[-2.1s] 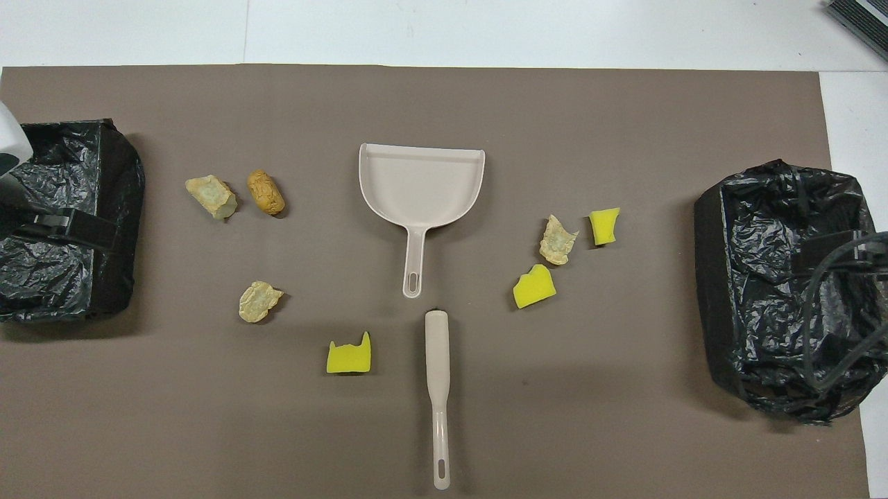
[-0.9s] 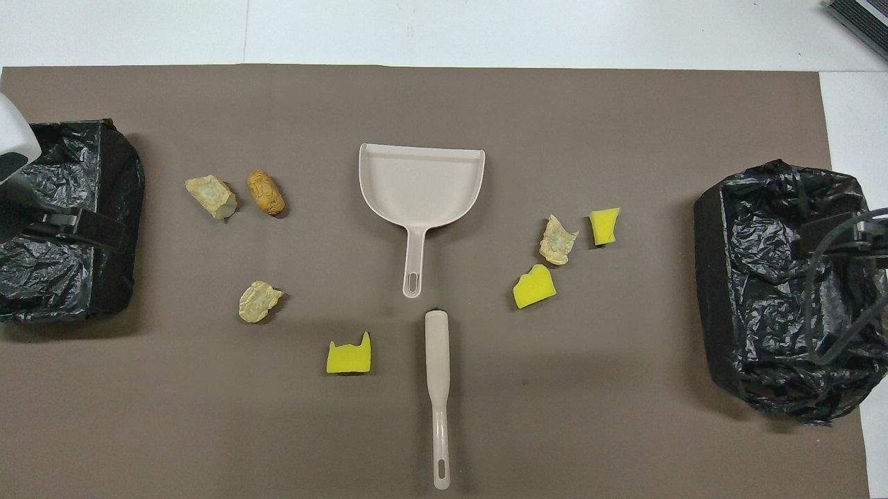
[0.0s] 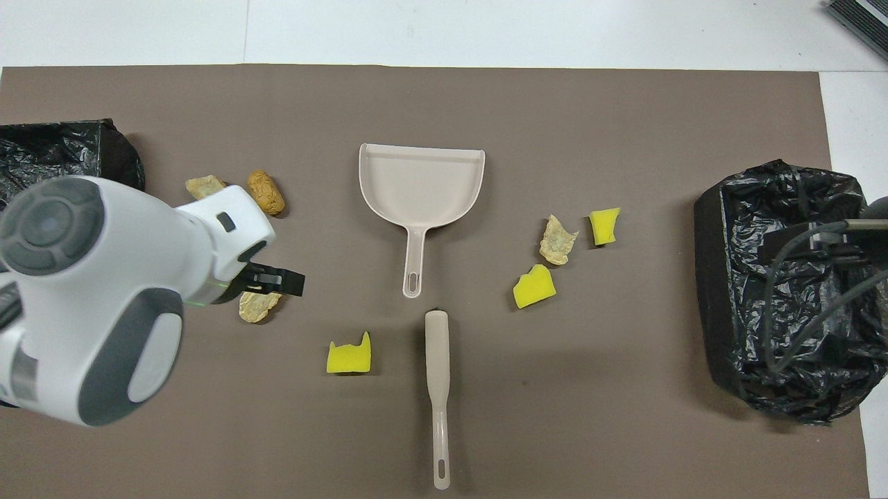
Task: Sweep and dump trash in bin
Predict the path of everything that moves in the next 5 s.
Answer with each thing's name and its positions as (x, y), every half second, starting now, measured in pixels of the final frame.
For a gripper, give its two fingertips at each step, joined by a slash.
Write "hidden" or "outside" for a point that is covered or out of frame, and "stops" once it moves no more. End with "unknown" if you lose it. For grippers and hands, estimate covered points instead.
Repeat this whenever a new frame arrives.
beige dustpan: (420, 198) (420, 198) (420, 198) (420, 198) (420, 198) (420, 198) (439, 200) (461, 188) (495, 188) (503, 206) (478, 244)
beige hand brush: (438, 394) (438, 394) (438, 394) (438, 394) (427, 406) (409, 426) (362, 436) (301, 395) (235, 329) (183, 272) (175, 251)
robot's left gripper: (288, 283)/(226, 275) (384, 344)/(327, 336) (460, 418)/(406, 408) (458, 422)/(419, 417) (445, 424)/(430, 423) (425, 449)/(410, 448) (368, 478)/(351, 478) (311, 431)/(294, 433) (236, 349)/(219, 349) (174, 296)/(157, 293) (164, 277)/(149, 275)
robot's right gripper: (838, 257)/(762, 253) (746, 227)/(677, 222) (725, 219)/(661, 214) (550, 221)/(494, 200) (439, 254)/(391, 230) (438, 274)/(393, 256) (423, 267)/(406, 261) (462, 263)/(443, 262) (566, 264)/(547, 274) (609, 233)/(602, 251) (557, 252)/(555, 270)

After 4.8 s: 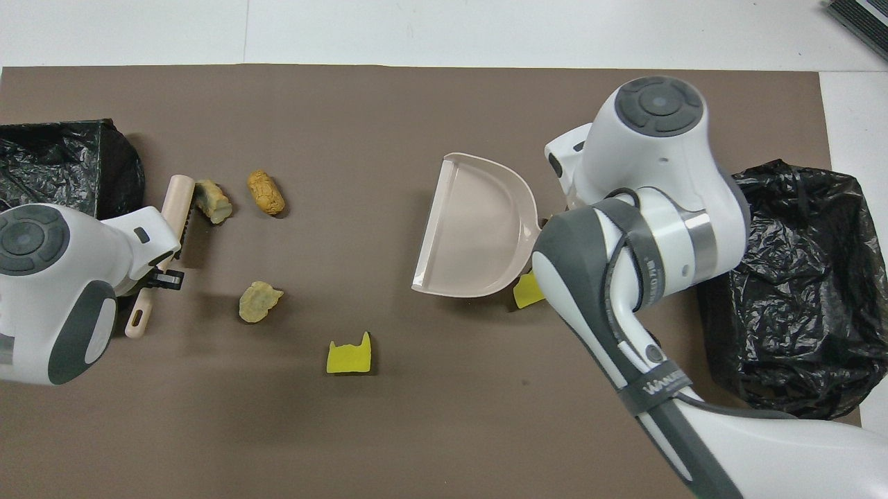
beige dustpan: (486, 229) (468, 265) (469, 277) (460, 268) (449, 258) (448, 256) (448, 256) (448, 256) (446, 283) (442, 308) (441, 319)
beige hand brush: (161, 252) (195, 250) (259, 264) (268, 240) (273, 214) (343, 252) (366, 281) (331, 299) (264, 325) (224, 353) (272, 360)
oblong striped bread piece: (211, 201) (230, 204) (295, 215) (307, 214) (314, 212) hidden (425, 288) (426, 288) (424, 317) (422, 341) (420, 352)
golden brown nugget: (266, 193) (266, 193) (313, 191) (325, 188) (333, 185) (422, 228) (450, 250) (445, 252) (444, 277) (441, 301) (439, 312)
rounded striped bread piece: (258, 301) (258, 301) (258, 301) (258, 301) (258, 301) hidden hidden hidden hidden (263, 299) (298, 291)
robot's left gripper: (160, 279)/(144, 276) (196, 276)/(181, 274) (258, 290)/(244, 286) (245, 258)/(230, 255) (261, 237)/(247, 233) (337, 275)/(324, 270) (386, 315)/(372, 311) (337, 322)/(321, 323) (255, 327)/(240, 332) (226, 375)/(210, 380) (267, 393)/(252, 395)
robot's right gripper: (576, 240)/(572, 258) (547, 263)/(544, 281) (545, 272)/(542, 290) (536, 277)/(531, 294) (526, 265)/(522, 281) (526, 265)/(522, 282) (526, 265)/(521, 282) (526, 266)/(521, 282) (528, 284)/(527, 301) (523, 309)/(521, 326) (521, 328)/(519, 345)

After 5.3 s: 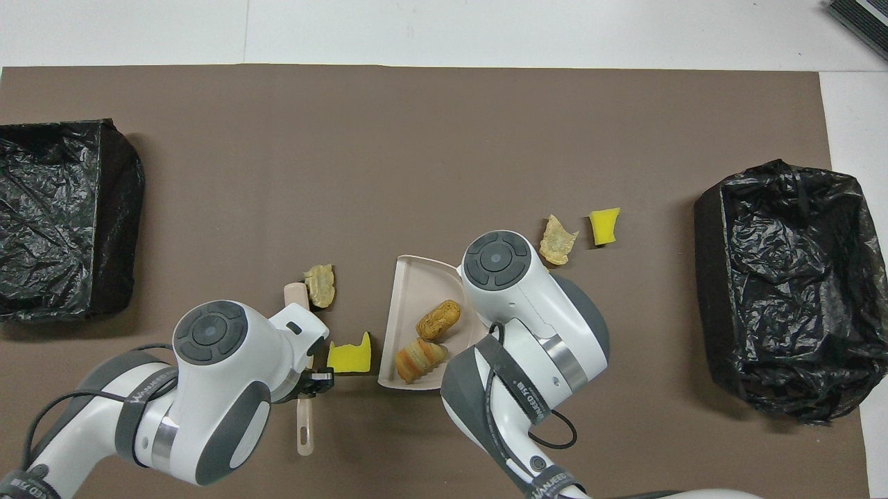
beige dustpan: (440, 326) (440, 326) (440, 326) (440, 326) (466, 300) (581, 260) (781, 256) (878, 261) (838, 270) (867, 269) (853, 243)
beige hand brush: (301, 365) (376, 362) (413, 377) (358, 348) (313, 339) (305, 343) (343, 373) (383, 411) (393, 416) stops
oblong striped bread piece: (419, 359) (446, 355) (457, 331) (458, 331) (484, 311) (598, 277) (792, 273) (884, 271) (803, 281) (783, 297) (769, 309)
golden brown nugget: (438, 319) (448, 312) (447, 296) (447, 295) (474, 270) (589, 231) (781, 225) (873, 225) (793, 243) (773, 259) (758, 270)
rounded striped bread piece: (319, 286) (394, 275) (415, 277) (416, 277) (443, 247) (552, 203) (739, 200) (828, 208) (753, 234) (749, 238) (745, 240)
notched yellow sponge piece: (348, 356) (405, 363) (433, 353) (418, 353) (439, 328) (552, 293) (749, 289) (849, 291) (762, 304) (759, 324) (758, 338)
robot's left gripper: (309, 388)/(294, 390) (385, 385)/(370, 385) (425, 404)/(411, 404) (369, 372)/(354, 374) (320, 365)/(304, 367) (308, 362)/(292, 364) (353, 400)/(337, 401) (393, 438)/(378, 439) (403, 443)/(388, 445) (408, 428)/(364, 435) (371, 369)/(311, 381)
robot's right gripper: (522, 328)/(519, 346) (522, 328)/(519, 346) (522, 329)/(519, 346) (522, 329)/(519, 346) (537, 314)/(534, 332) (670, 269)/(668, 288) outside outside outside outside outside

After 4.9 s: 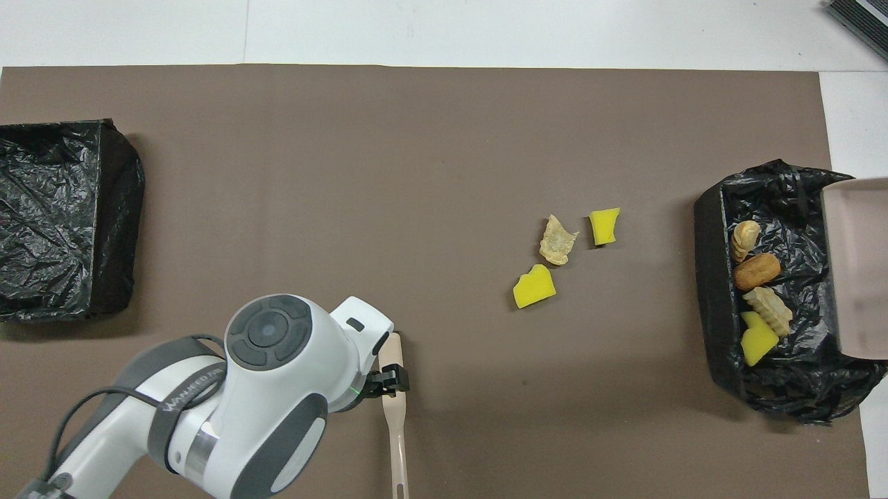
beige dustpan: (887, 268) (721, 183) (540, 139) (445, 158) (397, 194) (381, 207) stops
robot's left gripper: (389, 386)/(331, 398) (300, 323)/(238, 332) (219, 286)/(156, 291) (163, 277)/(92, 275) (131, 271)/(58, 266) (108, 270)/(30, 264) (105, 263)/(28, 258) (113, 257)/(37, 255) stops
robot's right gripper: outside (848, 211)/(833, 234) (585, 213)/(566, 220) (440, 252)/(422, 253) (383, 277)/(365, 277) (390, 276)/(373, 275) (398, 267)/(355, 266) (409, 273)/(352, 273) (424, 385)/(364, 389) (425, 460)/(370, 467) (427, 467)/(380, 473)

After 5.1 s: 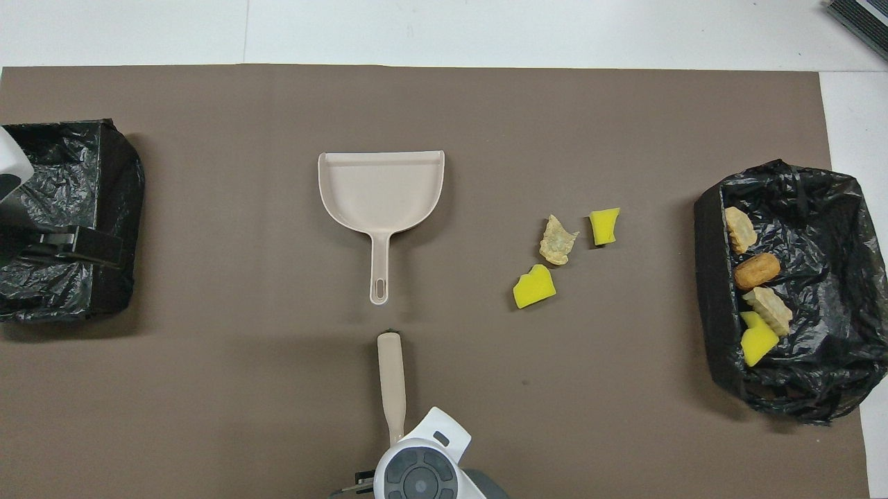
beige dustpan: (382, 205) (382, 205) (382, 205) (382, 205) (382, 205) (380, 202) (374, 193) (369, 215) (384, 260) (394, 276) (398, 280)
beige hand brush: (394, 414) (394, 414) (419, 408) (516, 372) (636, 300) (675, 266) (637, 277) (605, 303) (632, 314) (597, 318) (524, 329)
pointed pale bread piece: (558, 241) (558, 241) (558, 241) (558, 241) (558, 241) (557, 241) (552, 243) (516, 255) (516, 255) (512, 255) (479, 255)
small yellow-green sponge piece: (604, 226) (604, 226) (604, 226) (604, 226) (604, 226) (601, 229) (589, 240) (559, 259) (564, 259) (553, 259) (508, 266)
wedge-shaped yellow sponge piece: (534, 287) (534, 287) (534, 287) (534, 287) (534, 287) (534, 287) (533, 288) (524, 298) (524, 298) (524, 298) (502, 303)
robot's left gripper: (116, 257)/(40, 255) (116, 258)/(40, 256) (213, 257)/(148, 249) (314, 256)/(258, 243) (399, 259)/(348, 255) (394, 273)/(372, 271) (353, 260)/(336, 255) (305, 272)/(293, 259) (298, 301)/(293, 284) (309, 304)/(305, 286) (314, 308)/(311, 290)
robot's right gripper: (426, 470)/(380, 477) (410, 473)/(394, 475) (411, 467)/(395, 468) (520, 454)/(502, 454) (688, 342)/(671, 346) (707, 302)/(693, 309) (661, 318)/(648, 324) (628, 349)/(614, 352) (647, 372)/(631, 370) (601, 373)/(586, 371) (524, 381)/(510, 380)

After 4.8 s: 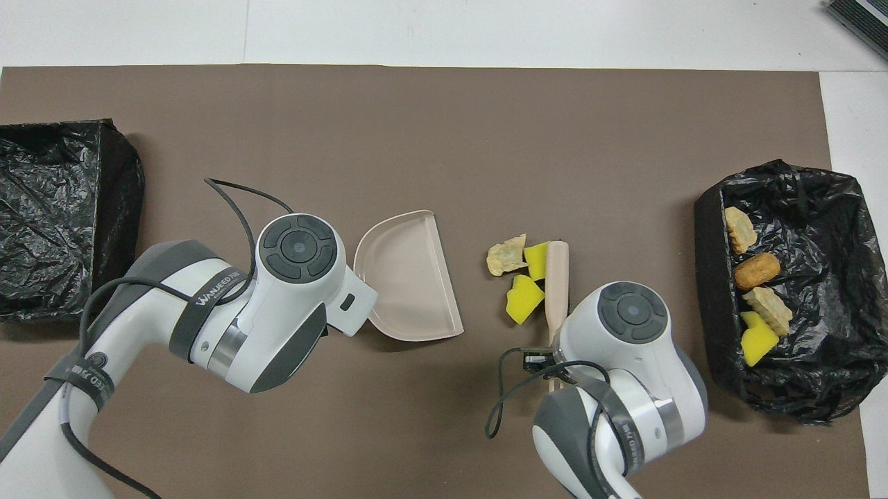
beige dustpan: (398, 280) (397, 281) (400, 282) (399, 277) (352, 243) (266, 229) (184, 227) (63, 225) (14, 238) (11, 226) (5, 179)
beige hand brush: (555, 322) (481, 339) (472, 342) (533, 327) (562, 317) (469, 362) (442, 390) stops
pointed pale bread piece: (506, 255) (440, 256) (414, 250) (402, 243) (355, 206) (263, 195) (189, 191) (72, 191) (13, 202) (0, 191) (22, 182)
small yellow-green sponge piece: (538, 259) (465, 276) (433, 281) (423, 274) (376, 240) (274, 236) (193, 236) (73, 232) (10, 243) hidden hidden
wedge-shaped yellow sponge piece: (524, 298) (470, 309) (440, 318) (429, 312) (384, 283) (272, 281) (190, 281) (69, 277) (7, 285) (0, 265) (13, 260)
robot's left gripper: (313, 306)/(310, 288) (315, 308)/(311, 291) (319, 305)/(317, 287) (315, 300)/(313, 282) (259, 271)/(256, 252) (153, 265)/(151, 243) (75, 261)/(73, 238) outside outside outside outside
robot's right gripper: (561, 373)/(546, 372) (474, 394)/(461, 393) (451, 403)/(436, 402) (548, 394)/(530, 396) (597, 375)/(580, 377) (479, 427)/(462, 428) (453, 448)/(438, 449) (456, 446)/(442, 447) (464, 439)/(424, 442) (500, 359)/(445, 364) (592, 267)/(534, 268)

